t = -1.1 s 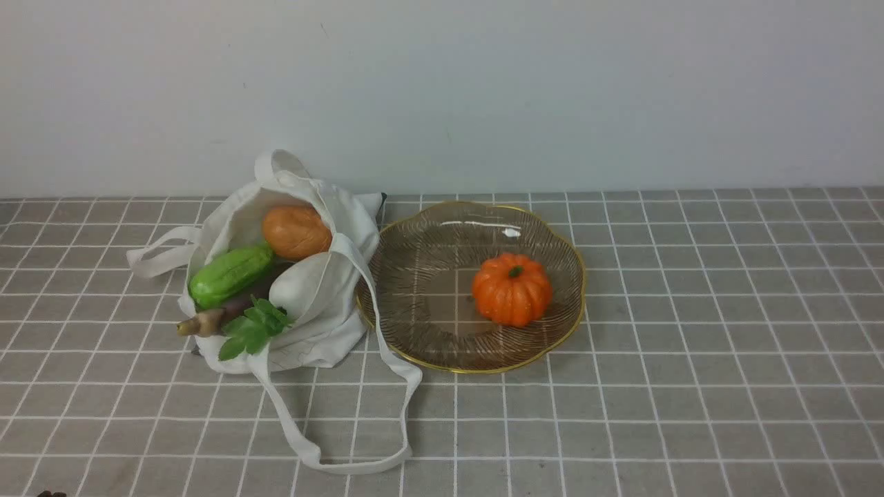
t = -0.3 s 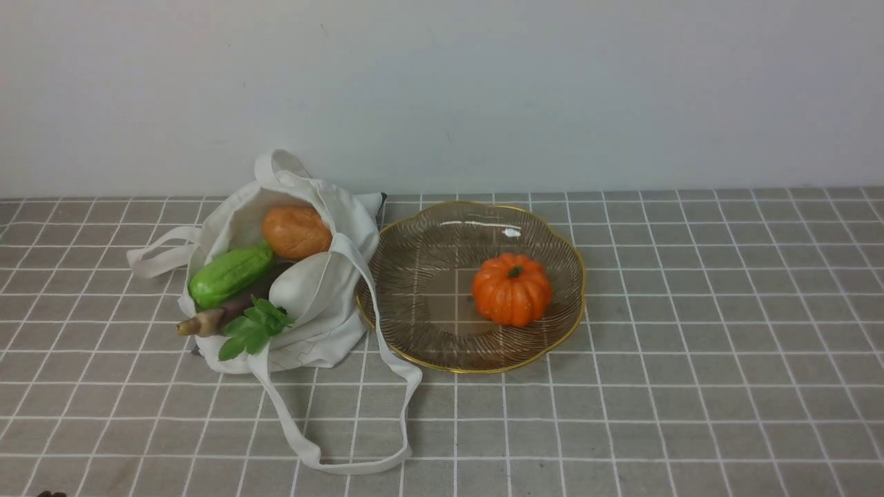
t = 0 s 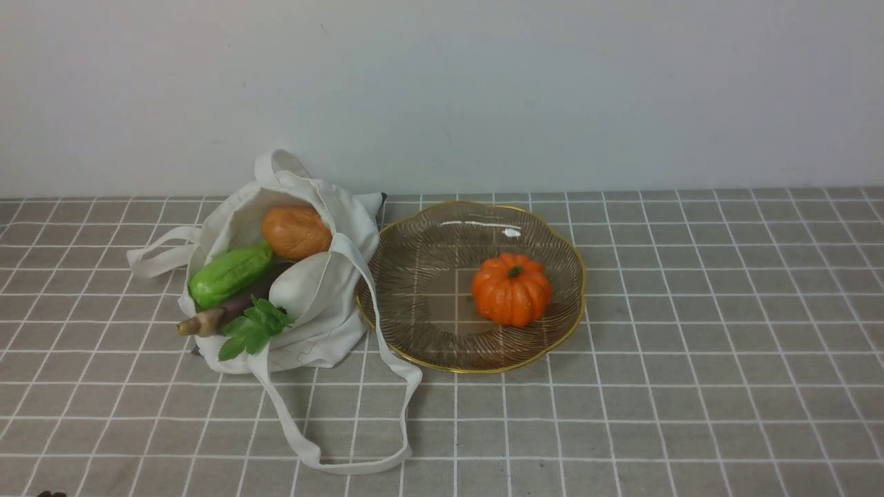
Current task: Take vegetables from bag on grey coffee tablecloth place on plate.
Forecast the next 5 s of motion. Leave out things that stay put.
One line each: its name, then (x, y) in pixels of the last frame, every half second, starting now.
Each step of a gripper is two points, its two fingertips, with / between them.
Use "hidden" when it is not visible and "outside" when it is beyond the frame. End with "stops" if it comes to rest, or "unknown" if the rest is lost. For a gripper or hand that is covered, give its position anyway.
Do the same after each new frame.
brown potato: (296, 232) (296, 232) (296, 232) (296, 232) (296, 232) (296, 232) (296, 231) (299, 227) (303, 226) (272, 207) (311, 212)
robot's left gripper: outside outside (146, 479)/(146, 479) (198, 405)/(198, 405) (224, 290)/(224, 290) (251, 213)/(278, 209) (260, 225)/(310, 213) (267, 214)/(312, 196) (285, 217)/(314, 193) (263, 189)/(301, 179) (245, 156)/(293, 151)

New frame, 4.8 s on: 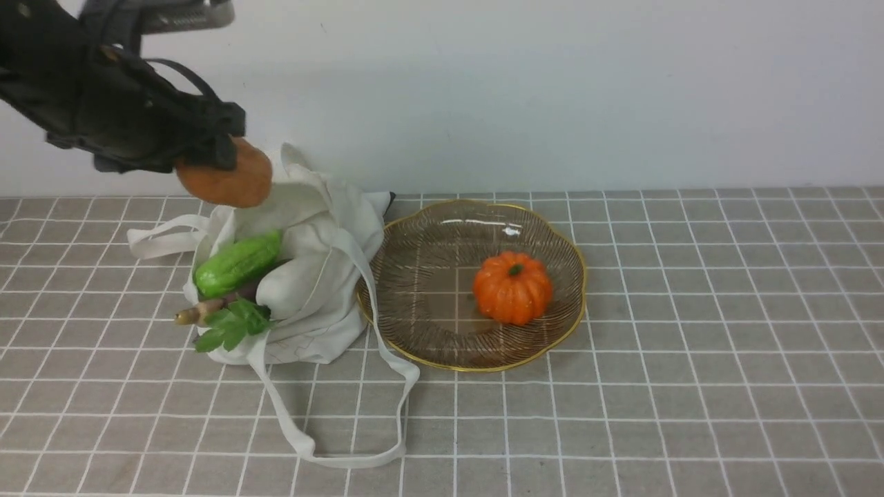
brown potato: (225, 171) (439, 272) (479, 319) (453, 318) (453, 315) stops
robot's left gripper: (195, 149)/(243, 144) (428, 241)/(474, 243) (462, 270)/(509, 279) (439, 252)/(501, 270) (276, 161)/(277, 161) (147, 348)/(148, 348) (201, 485)/(201, 485) (155, 479)/(155, 479) outside outside outside

